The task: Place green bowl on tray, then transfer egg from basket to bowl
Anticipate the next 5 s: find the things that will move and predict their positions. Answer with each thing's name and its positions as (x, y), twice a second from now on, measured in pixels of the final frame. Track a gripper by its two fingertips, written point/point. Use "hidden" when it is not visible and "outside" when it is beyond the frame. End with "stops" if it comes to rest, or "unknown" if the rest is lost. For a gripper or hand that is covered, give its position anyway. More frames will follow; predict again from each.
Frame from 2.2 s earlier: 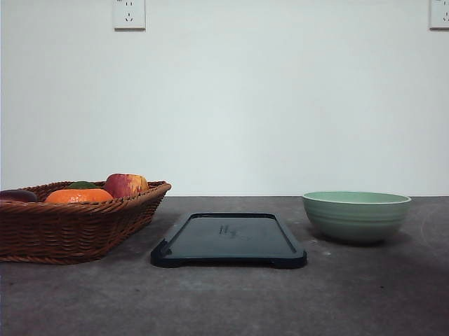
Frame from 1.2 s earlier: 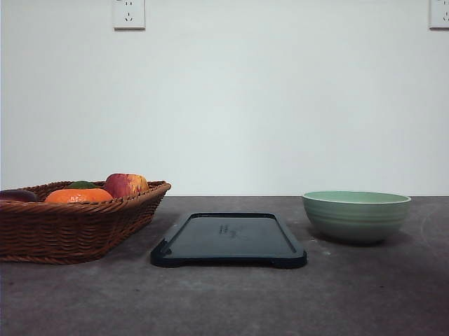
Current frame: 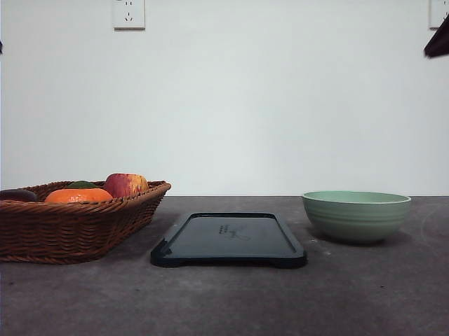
green bowl: (356, 217) (356, 217) (356, 217) (356, 217) (356, 217) (359, 216) (344, 207) (293, 186) (242, 165) (229, 193) (226, 209)
robot's left gripper: (13, 92)/(18, 89) (0, 98)/(32, 83) (2, 96)/(33, 81) (6, 92)/(36, 77) (6, 92)/(36, 77) (5, 93)/(36, 77) (5, 93)/(36, 77) (5, 93)/(36, 77) (5, 93)/(36, 77) (4, 94)/(35, 79) (1, 97)/(32, 82)
robot's right gripper: (396, 122)/(399, 124) (404, 127)/(426, 136) (402, 123)/(425, 130) (396, 172)/(417, 176) (404, 213)/(406, 213) (399, 207)/(399, 207) (331, 143)/(331, 143) (269, 152)/(270, 153) (264, 188)/(264, 188) (255, 199)/(266, 202) (255, 140)/(266, 143)

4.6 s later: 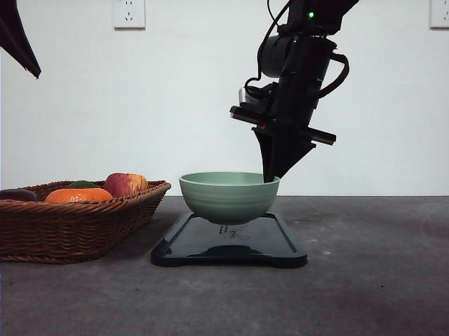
green bowl: (229, 197) (225, 212) stops
robot's left gripper: (5, 93)/(36, 77) (4, 94)/(35, 79) (0, 98)/(32, 83) outside/(31, 84) outside/(30, 84) (30, 87)/(59, 73) (73, 130)/(99, 123) (81, 174)/(109, 169) (81, 201)/(109, 197) (84, 218)/(106, 215) (88, 218)/(100, 217)
robot's right gripper: (264, 189)/(264, 189) (255, 199)/(266, 202) (255, 133)/(265, 136) (289, 110)/(301, 114) (364, 114)/(378, 119) (404, 108)/(418, 112) (401, 105)/(416, 108) stops

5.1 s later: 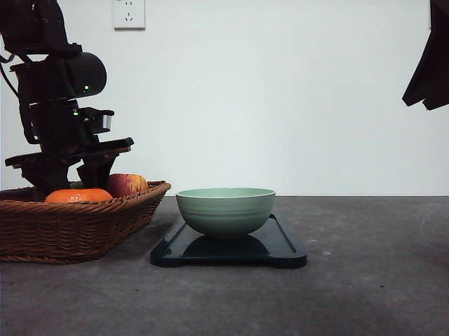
brown egg: hidden (81, 155) (132, 93) (168, 90) (193, 134) (218, 178) hidden hidden hidden hidden hidden
robot's left gripper: (87, 218)/(100, 217) (84, 161)/(97, 158) (127, 79)/(138, 74) (195, 103)/(205, 97) (229, 165)/(240, 161) (229, 190)/(241, 188) (230, 208)/(241, 207) (228, 219)/(249, 218) (229, 200)/(256, 197) (203, 140)/(231, 133) (119, 122)/(150, 111)

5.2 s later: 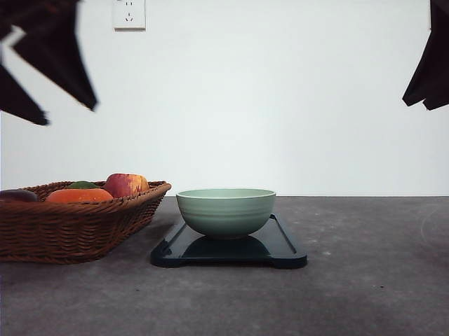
robot's left gripper: (65, 123)/(99, 112) outside/(31, 114) (14, 119)/(14, 119) outside outside stops
robot's right gripper: (401, 104)/(416, 108) (402, 105)/(414, 108) (404, 105)/(405, 106) (404, 105)/(405, 106) (404, 105)/(405, 105) (404, 104)/(405, 105) (404, 104)/(405, 105) outside outside outside outside

